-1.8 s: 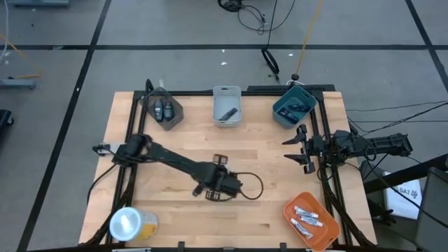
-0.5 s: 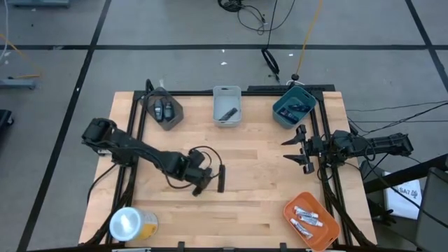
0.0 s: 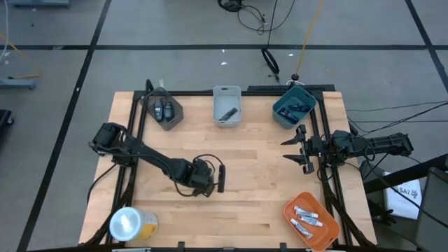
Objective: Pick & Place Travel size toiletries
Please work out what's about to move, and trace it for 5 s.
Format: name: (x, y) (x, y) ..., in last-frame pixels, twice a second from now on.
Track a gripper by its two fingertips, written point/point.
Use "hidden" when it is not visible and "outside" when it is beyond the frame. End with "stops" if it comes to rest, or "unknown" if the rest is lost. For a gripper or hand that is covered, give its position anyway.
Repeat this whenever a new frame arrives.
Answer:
robot's left gripper: (197, 178)/(206, 185) (199, 176)/(208, 184) (199, 175)/(208, 182) (197, 176)/(207, 183) (201, 178)/(204, 181) (201, 177)/(204, 180) (201, 176)/(204, 179) (201, 174)/(204, 177) (204, 166)/(207, 169) (208, 157)/(210, 160) (217, 143)/(220, 146)

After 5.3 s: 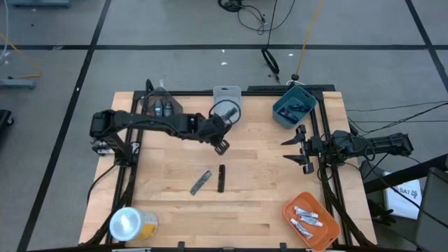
black folding comb: hidden hidden (225, 111) (226, 99) (231, 102) (227, 104) (227, 107) (227, 108) (229, 110) stops
robot's left gripper: (220, 134)/(223, 136) (224, 122)/(227, 125) (225, 110)/(228, 112) (224, 94)/(227, 96) (231, 100)/(233, 102) (225, 103)/(228, 105) (226, 106)/(228, 108) (226, 106)/(229, 108) (224, 105)/(230, 110) stops

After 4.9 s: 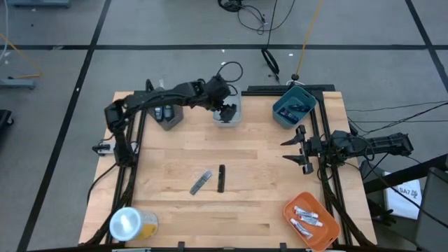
robot's left gripper: (224, 103)/(230, 110) (215, 116)/(221, 126) (206, 144)/(212, 155) (202, 153)/(206, 165) (199, 160)/(203, 170) (199, 170)/(204, 180) (195, 174)/(202, 183) (198, 177)/(205, 185) (196, 178)/(203, 184) (201, 182)/(201, 182) (196, 174)/(196, 174)

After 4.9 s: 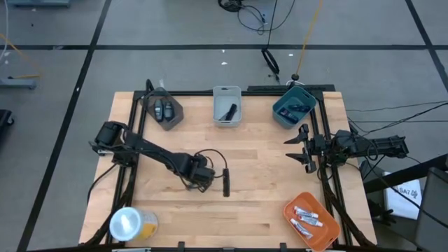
grey folding comb: (197, 178) (199, 172) hidden hidden (217, 106) (220, 97) (230, 104) (228, 108) stops
robot's left gripper: (197, 176)/(197, 176) (198, 167)/(198, 167) (209, 154)/(209, 154) (218, 128)/(218, 128) (223, 104)/(223, 104) (225, 93)/(225, 93) (230, 100)/(230, 100) (229, 107)/(229, 107) (229, 108)/(230, 108) (231, 106)/(234, 109) (236, 133)/(237, 139)

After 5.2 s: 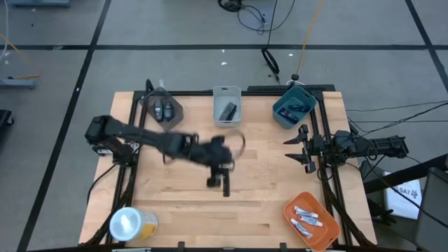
black folding comb: (226, 183) (226, 183) hidden hidden (229, 172) (229, 172) (229, 172) (229, 172) (234, 172) hidden hidden
robot's left gripper: (234, 160)/(234, 166) (231, 184)/(231, 189) (227, 183)/(227, 183) (229, 173)/(229, 173) (238, 165)/(238, 165) (227, 159)/(227, 160) (221, 167)/(221, 167) (218, 171)/(218, 171) (229, 174)/(229, 174) (231, 167)/(231, 167) (231, 172)/(231, 172)
robot's right gripper: (285, 154)/(283, 144) (285, 154)/(283, 144) (284, 154)/(283, 144) (283, 155)/(282, 145) (280, 156)/(279, 146) (264, 159)/(263, 148) (248, 165)/(245, 155) (241, 172)/(238, 162) (238, 170)/(234, 160) (234, 171)/(230, 161) (235, 168)/(231, 158)

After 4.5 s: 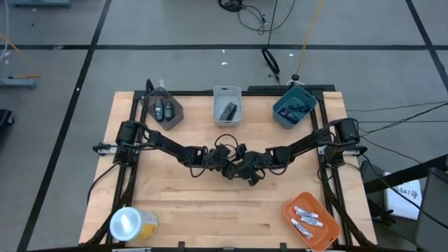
black folding comb: hidden hidden hidden (232, 189) (232, 201) (232, 204) (232, 204) (230, 201) stops
robot's left gripper: (231, 167)/(231, 167) (231, 172)/(231, 172) (231, 173)/(231, 173) (231, 176)/(231, 176) (226, 182)/(226, 182) (227, 200)/(227, 201) (222, 192)/(229, 197) (229, 199)/(235, 202) stops
robot's right gripper: (234, 171)/(230, 161) (235, 168)/(231, 158) (234, 166)/(231, 156) (233, 164)/(230, 154) (235, 178)/(231, 167) (240, 199)/(234, 189) (238, 204)/(233, 194) (234, 199)/(229, 189) (231, 193)/(227, 183) stops

